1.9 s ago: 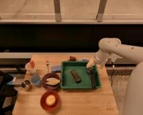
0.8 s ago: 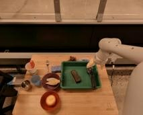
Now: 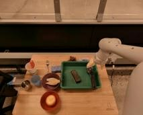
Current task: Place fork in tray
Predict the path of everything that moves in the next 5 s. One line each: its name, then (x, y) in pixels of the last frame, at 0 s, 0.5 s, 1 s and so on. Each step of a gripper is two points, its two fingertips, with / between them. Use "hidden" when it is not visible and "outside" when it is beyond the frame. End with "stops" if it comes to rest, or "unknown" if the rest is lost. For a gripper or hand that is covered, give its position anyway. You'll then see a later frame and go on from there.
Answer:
robot's right gripper: (89, 67)/(102, 68) (88, 66)/(101, 66) (76, 62)/(88, 61) (61, 62)/(73, 58) (60, 62)/(72, 58) (58, 61)/(70, 57) (47, 60)/(59, 55) (45, 61)/(55, 57) (43, 64)/(54, 59) (43, 69)/(54, 64) (43, 70)/(53, 65)

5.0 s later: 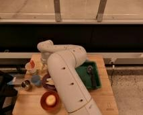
metal fork: (48, 66) (48, 66) hidden hidden (48, 65) (49, 62) (50, 59) (53, 55) (58, 55) (67, 60) (70, 68)
robot's right gripper: (43, 70)/(53, 65) (45, 69)/(51, 66) (47, 68)/(48, 67) (47, 68)/(47, 68) (47, 63)/(47, 63) (48, 59)/(49, 58) (52, 57)/(53, 57) (53, 52)/(54, 51) (59, 53)/(60, 53) (68, 56)/(69, 56) (71, 65)/(72, 65)

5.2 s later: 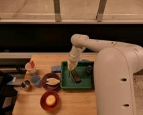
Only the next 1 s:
metal fork: (70, 71) (66, 75) (66, 75)
robot's right gripper: (71, 69)/(72, 69) (66, 74)/(67, 74) (62, 74)/(71, 74)

